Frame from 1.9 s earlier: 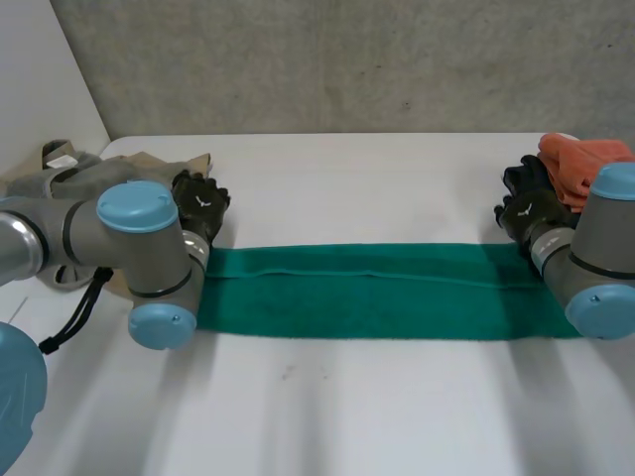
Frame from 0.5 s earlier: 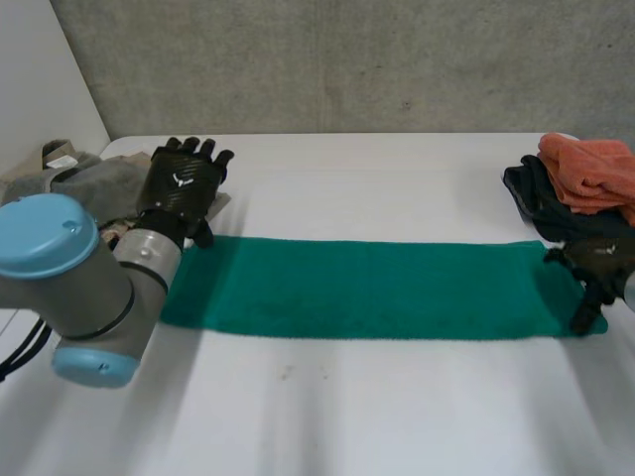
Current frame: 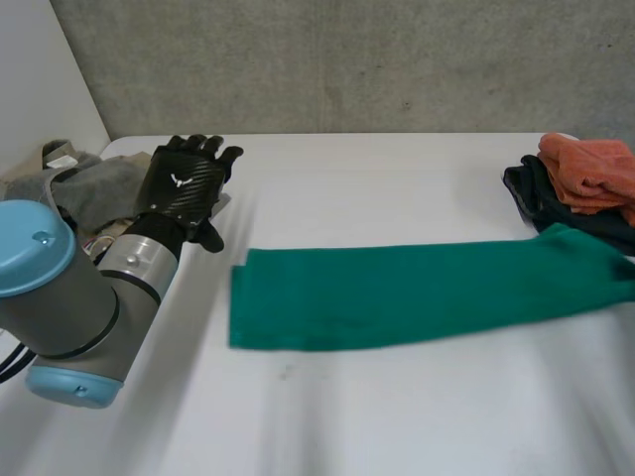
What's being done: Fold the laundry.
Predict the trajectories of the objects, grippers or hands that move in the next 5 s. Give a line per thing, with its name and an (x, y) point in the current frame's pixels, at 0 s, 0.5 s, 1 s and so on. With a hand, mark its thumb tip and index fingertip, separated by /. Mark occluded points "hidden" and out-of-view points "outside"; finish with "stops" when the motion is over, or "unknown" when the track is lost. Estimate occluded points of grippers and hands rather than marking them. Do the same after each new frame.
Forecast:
green towel: (437, 291) (365, 290) (359, 302) (360, 300) (360, 298) (376, 305) (342, 313) (342, 316) (340, 317) (330, 311) (324, 299)
left robot hand: (218, 248)/(239, 151) (193, 247)/(212, 142) (220, 234)/(244, 124) (316, 282)/(349, 205) (247, 245)/(259, 201) (246, 272)/(270, 175) (235, 266)/(253, 165) (276, 295)/(295, 196) (318, 295)/(354, 197) (345, 270)/(403, 171) (341, 270)/(398, 171)
right robot hand: (627, 290)/(619, 266) (322, 248)/(310, 226) (413, 317)/(368, 233) (455, 346)/(419, 266) (454, 338)/(427, 275) (438, 292)/(423, 264) (292, 311)/(275, 276) (364, 320)/(332, 255) (395, 348)/(353, 267) (368, 362)/(332, 300) (360, 343)/(330, 294)

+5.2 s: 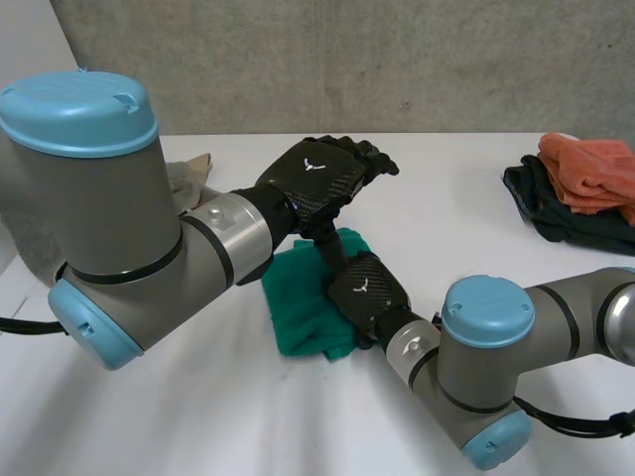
green towel: (322, 295) (322, 292) (318, 280) (443, 107) (530, 105) (600, 156) stops
gray towel: (101, 206) (101, 206) (101, 206) (101, 206) (101, 206) (101, 206) (101, 206) (102, 201) (160, 201) (383, 295) (389, 302)
left robot hand: (340, 269)/(396, 172) (338, 275)/(395, 178) (336, 276)/(391, 181) (329, 246)/(384, 143) (330, 248)/(385, 145) (332, 261)/(388, 159) (272, 193)/(318, 72) (80, 180)/(92, 116) (152, 143)/(161, 119) (349, 257)/(371, 213) (285, 309)/(311, 211)
right robot hand: (361, 344)/(329, 293) (358, 334)/(325, 282) (357, 322)/(330, 276) (478, 129)/(463, 95) outside outside outside (465, 267)/(423, 180) (476, 285)/(437, 200) (494, 274)/(462, 185) (479, 313)/(448, 231)

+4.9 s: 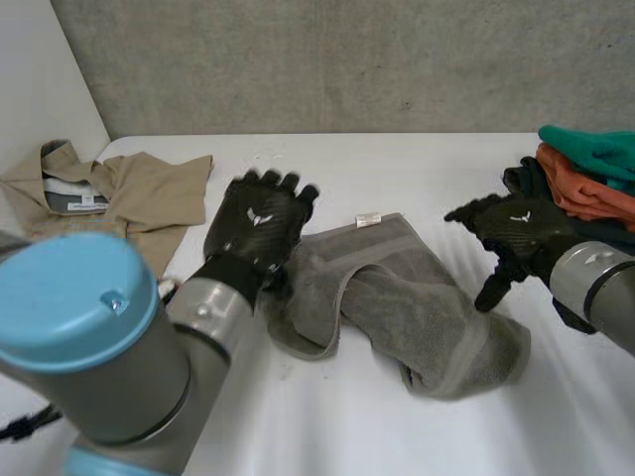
gray towel: (389, 302) (389, 302) (400, 273) (403, 218) (373, 178) (359, 189) (367, 241) (364, 240) (363, 243) (365, 258) (368, 274)
left robot hand: (285, 296)/(314, 190) (287, 364)/(300, 295) (260, 288)/(266, 256) (208, 170)/(215, 146) (211, 114)/(220, 84) (223, 211)/(238, 175) (223, 280)/(243, 219) (215, 274)/(231, 225) (207, 266)/(218, 227) (198, 247)/(209, 214) (190, 228)/(199, 201)
right robot hand: (480, 306)/(447, 218) (475, 338)/(452, 282) (510, 262)/(491, 230) (546, 169)/(527, 138) (523, 128)/(513, 94) (495, 207)/(475, 173) (513, 301)/(486, 250) (516, 290)/(496, 251) (522, 277)/(507, 248) (545, 258)/(526, 231) (567, 239)/(545, 214)

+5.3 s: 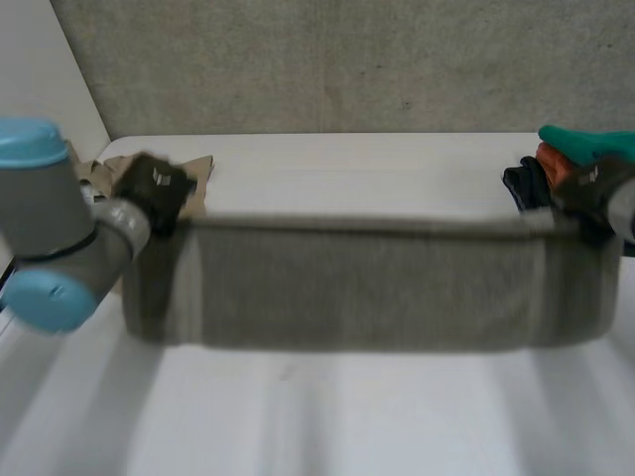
gray towel: (369, 283) (359, 235) (356, 248) (366, 298) (374, 282) (375, 283) (415, 290) (382, 284) (339, 290) (339, 297) (333, 305)
left robot hand: (185, 216)/(193, 193) (199, 227)/(210, 200) (200, 269)/(211, 243) (206, 283)/(216, 263) (227, 211)/(242, 180) (234, 244)/(257, 170) (236, 272)/(262, 176) (216, 263)/(239, 163) (220, 256)/(242, 155) (235, 261)/(259, 160) (240, 245)/(259, 137)
right robot hand: (580, 228)/(557, 203) (533, 227)/(514, 197) (537, 263)/(515, 231) (566, 292)/(541, 264) (536, 249)/(513, 199) (549, 298)/(520, 230) outside (268, 290)/(254, 266) (351, 310)/(318, 251) (382, 286)/(352, 236) (348, 288)/(309, 218)

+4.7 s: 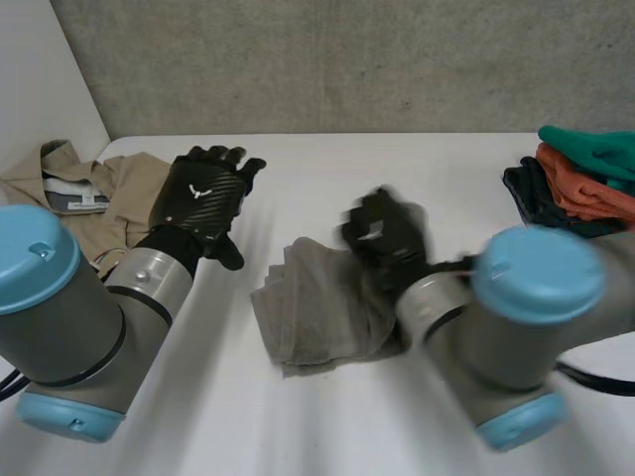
gray towel: (340, 297) (327, 309) (325, 309) (320, 309) (316, 309) (445, 205) (574, 100) (600, 101) (600, 129) (600, 151) (600, 151)
left robot hand: (238, 266)/(263, 164) (241, 231)/(256, 119) (311, 319)/(325, 226) (295, 331)/(323, 244) (335, 286)/(403, 198) (328, 255)/(391, 160) (321, 224)/(379, 122) (330, 207)/(389, 91) (343, 192)/(404, 63) (311, 185)/(367, 56) (102, 207)/(123, 135)
right robot hand: (365, 260)/(345, 233) (336, 306)/(285, 208) (391, 313)/(366, 228) (372, 343)/(338, 266) (345, 367)/(309, 293) (469, 216)/(444, 165) (592, 65)/(580, 37) outside outside outside (491, 297)/(449, 211)

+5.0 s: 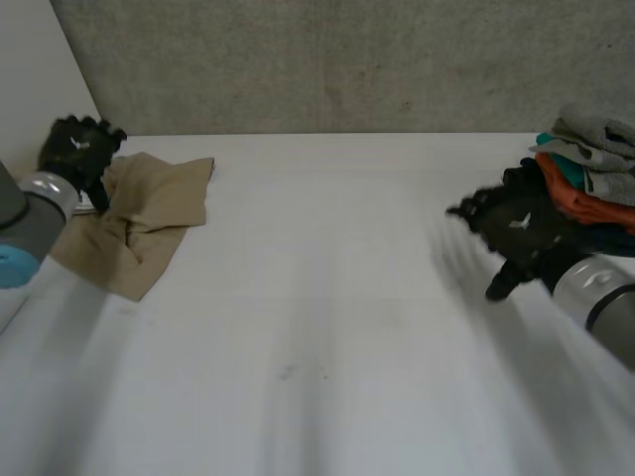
khaki shorts: (111, 214) (113, 209) (114, 211) (115, 210) (156, 215) (312, 254) (308, 276) (278, 262) (273, 260) (314, 289) (347, 312)
left robot hand: (102, 207)/(123, 135) (124, 218)/(132, 190) (310, 223)/(329, 183) (185, 226)/(203, 156) (170, 221)/(185, 192) (316, 228)/(336, 183) (234, 299)/(257, 215) (183, 205)/(200, 149) (167, 148)/(182, 109) (194, 207)/(215, 146) (215, 254)/(242, 176)
right robot hand: (491, 297)/(449, 211) (487, 327)/(443, 245) (490, 320)/(449, 237) (489, 323)/(448, 240) (490, 327)/(451, 246) (502, 318)/(468, 234) (499, 310)/(471, 220) (492, 314)/(463, 223) (476, 309)/(446, 220) (449, 286)/(419, 202) (428, 268)/(398, 187)

